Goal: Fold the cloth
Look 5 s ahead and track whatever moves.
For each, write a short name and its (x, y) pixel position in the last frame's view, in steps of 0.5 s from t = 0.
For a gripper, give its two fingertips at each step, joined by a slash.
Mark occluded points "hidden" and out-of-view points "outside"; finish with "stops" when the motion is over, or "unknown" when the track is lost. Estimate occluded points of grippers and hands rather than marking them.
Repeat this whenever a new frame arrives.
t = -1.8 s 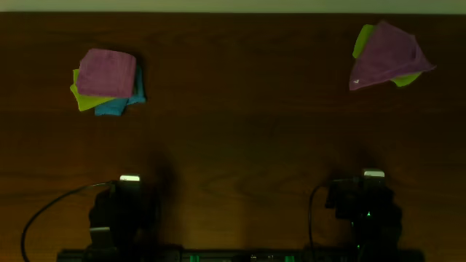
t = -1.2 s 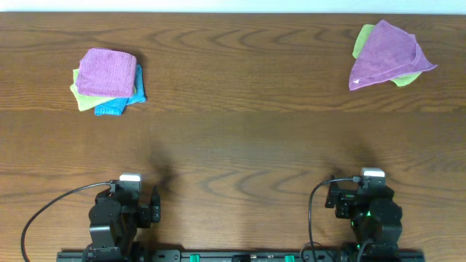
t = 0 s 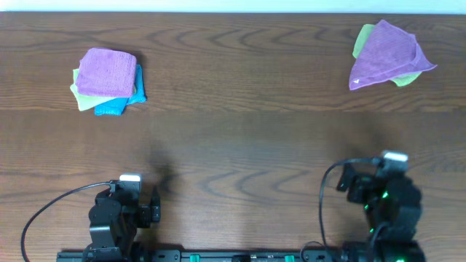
purple cloth with white tag: (388, 57) (388, 57) (388, 57) (388, 57) (388, 57) (388, 57) (388, 57) (385, 57) (390, 52) (390, 60) (359, 80)
green cloth: (386, 55) (386, 55) (386, 55) (386, 55) (386, 55) (386, 55) (386, 55) (384, 55) (388, 57) (390, 65) (376, 77)
right gripper: (347, 163)/(395, 167) (383, 102)/(426, 106) (396, 66)/(436, 73) (398, 49)/(434, 62) (397, 47)/(430, 62) (392, 52)/(422, 67) (387, 57)/(414, 73) (389, 63)/(398, 72) (396, 55)/(400, 59) (395, 53)/(399, 57) (374, 53)/(385, 58)

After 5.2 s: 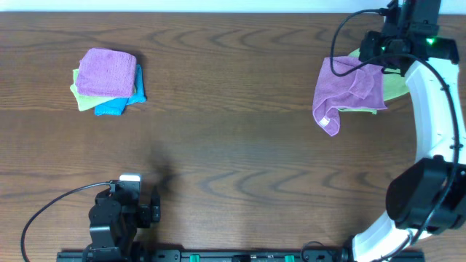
purple cloth with white tag: (345, 89) (345, 89) (345, 89) (345, 89) (347, 88) (330, 93) (308, 99) (287, 104) (270, 106) (252, 106) (252, 106)
right gripper: (364, 52)/(379, 57) (357, 64)/(372, 70) (350, 76)/(365, 83) (350, 80)/(360, 85) (352, 79)/(358, 82) (335, 78)/(340, 80) (313, 76)/(318, 79) (291, 75)/(296, 77) (235, 84)/(242, 81) (188, 113)/(201, 94) (211, 98)/(235, 87)

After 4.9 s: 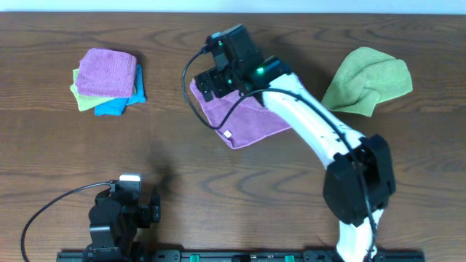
left gripper: (155, 186)/(108, 188) (155, 186)/(108, 188) (155, 186)/(108, 188) (170, 187)/(124, 180) (174, 187)/(127, 178) (175, 187)/(128, 178) (175, 186)/(128, 178) (176, 187)/(129, 178) (180, 188)/(134, 177) (190, 193)/(146, 177) (197, 199)/(156, 178)
right gripper: (204, 98)/(226, 84) (240, 98)/(274, 96) (264, 96)/(300, 103) (256, 112)/(291, 124) (256, 105)/(285, 119) (262, 105)/(284, 117) (268, 105)/(281, 114) (271, 103)/(277, 106) (270, 84)/(275, 88) (267, 68)/(272, 71) (261, 58)/(265, 61)

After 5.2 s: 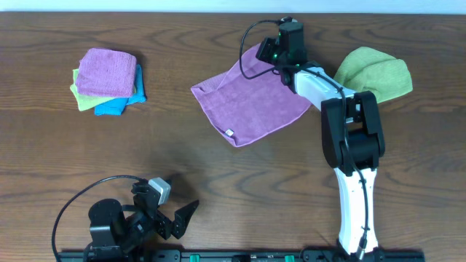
left gripper: (199, 201)/(159, 179) (198, 197)/(159, 176) (195, 185)/(160, 170) (192, 173)/(162, 163) (205, 133)/(184, 120) (215, 121)/(198, 119) (224, 121)/(209, 133) (232, 120)/(218, 146) (238, 119)/(224, 145) (237, 125)/(230, 140) (236, 129)/(232, 137)
right gripper: (258, 55)/(263, 57) (264, 51)/(273, 57) (274, 53)/(293, 62) (283, 55)/(313, 67) (298, 64)/(334, 80) (302, 75)/(338, 91) (303, 85)/(335, 102) (303, 94)/(333, 111) (302, 98)/(330, 114) (302, 98)/(329, 114) (300, 100)/(326, 115)

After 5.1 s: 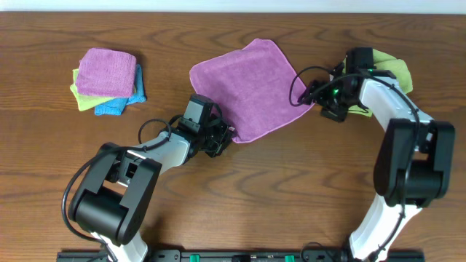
purple cloth with white tag: (251, 91) (251, 91) (250, 94) (250, 103) (249, 115) (250, 126) (250, 132) (249, 126) (249, 117) (247, 112) (247, 109)
left gripper: (235, 130)/(232, 136) (236, 131)/(233, 137) (228, 132)/(226, 137) (219, 139)/(217, 143) (212, 149)/(210, 153) (209, 161)/(206, 165) (208, 169)/(206, 173) (207, 153)/(204, 156) (206, 133)/(204, 136) (204, 120)/(202, 123) (203, 109)/(202, 113)
right gripper: (300, 100)/(325, 115) (301, 100)/(313, 108) (304, 107)/(308, 112) (301, 124)/(305, 128) (295, 143)/(298, 147) (293, 159)/(296, 163) (294, 165)/(297, 169) (294, 155)/(297, 159) (293, 141)/(296, 145) (291, 129)/(294, 133) (288, 112)/(291, 115)

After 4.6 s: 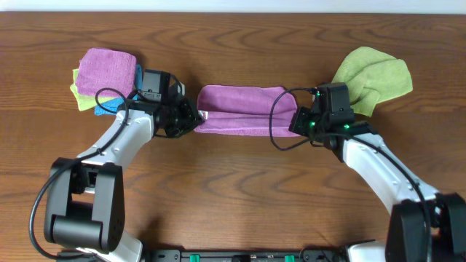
left gripper: (203, 117)/(202, 121) (203, 107)/(202, 111) (207, 87)/(206, 91) (205, 83)/(205, 87) (203, 78)/(205, 84) (202, 70)/(208, 82) (199, 71)/(205, 84) (203, 77)/(207, 89) (213, 84)/(216, 94) (214, 89)/(216, 99) (214, 90)/(216, 99)
right gripper: (291, 127)/(293, 131) (287, 108)/(290, 111) (285, 106)/(288, 109) (285, 101)/(288, 105) (283, 97)/(289, 103) (278, 94)/(292, 104) (283, 100)/(303, 115) (288, 108)/(318, 131) (283, 109)/(322, 140) (281, 109)/(316, 138) (280, 107)/(310, 133)

